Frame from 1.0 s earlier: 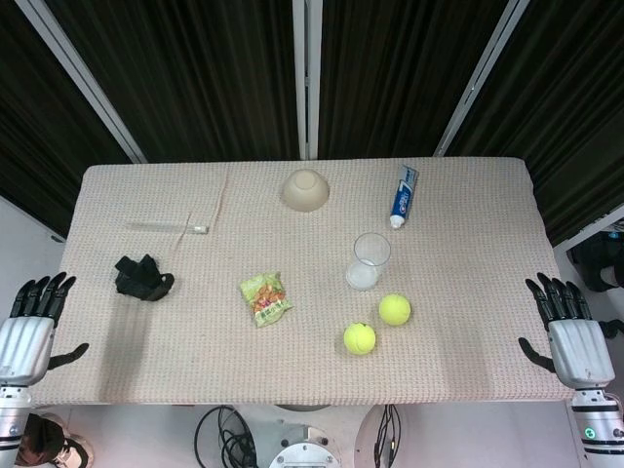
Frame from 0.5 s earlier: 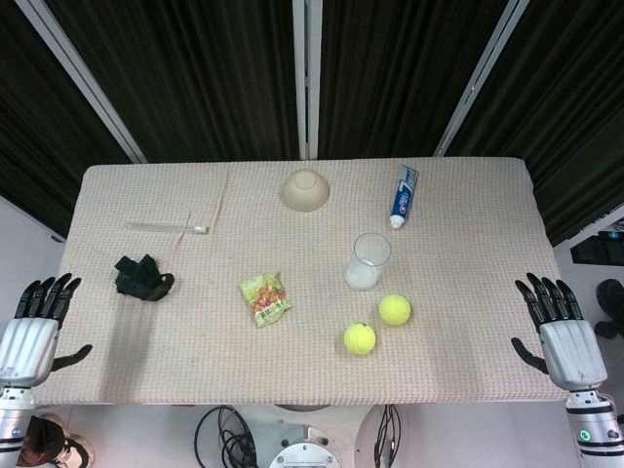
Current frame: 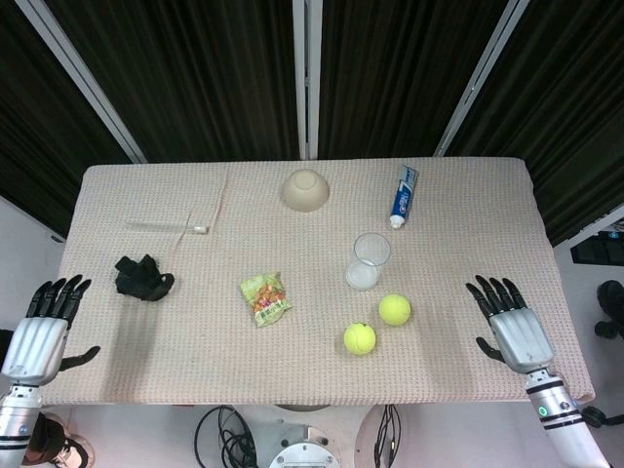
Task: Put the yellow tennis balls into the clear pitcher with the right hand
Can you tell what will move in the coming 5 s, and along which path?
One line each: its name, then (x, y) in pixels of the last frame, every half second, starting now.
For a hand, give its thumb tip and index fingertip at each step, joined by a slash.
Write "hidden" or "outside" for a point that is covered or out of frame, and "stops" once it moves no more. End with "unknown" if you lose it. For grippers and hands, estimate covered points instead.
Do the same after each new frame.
yellow tennis ball: (395, 309) (395, 309) (395, 311) (409, 305) (405, 263) (381, 249) (365, 270) stops
yellow tennis ball: (360, 338) (360, 338) (360, 338) (360, 338) (360, 338) (360, 338) (360, 338) (360, 338) (360, 338) (360, 339) (360, 311)
left robot hand: (99, 348)/(91, 280) (97, 351)/(87, 283) (94, 352)/(84, 283) (94, 352)/(83, 283) (95, 354)/(86, 284) (94, 355)/(86, 285) stops
right robot hand: (478, 338)/(466, 284) (422, 334)/(404, 284) (400, 333)/(383, 298) (403, 320)/(393, 295) (394, 275)/(388, 250) (372, 263)/(363, 237) (365, 269)/(348, 214) (353, 329)/(319, 283) (372, 352)/(334, 308) (372, 354)/(344, 324) (369, 327)/(346, 297)

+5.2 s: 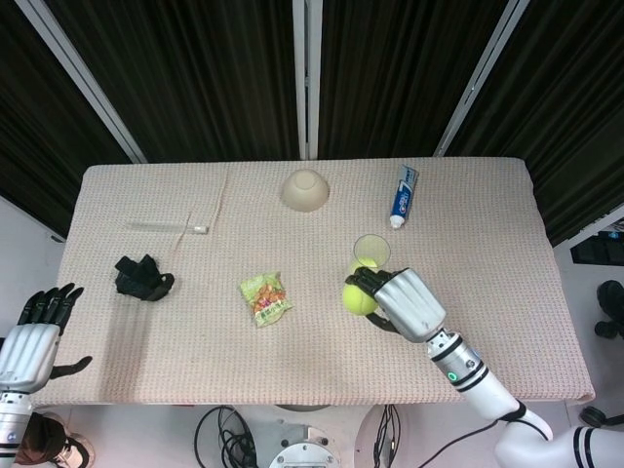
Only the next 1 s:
yellow tennis ball: (360, 296) (389, 242) (383, 246)
right robot hand: (368, 314)/(347, 282) (392, 259)/(380, 223) (386, 262)/(375, 227)

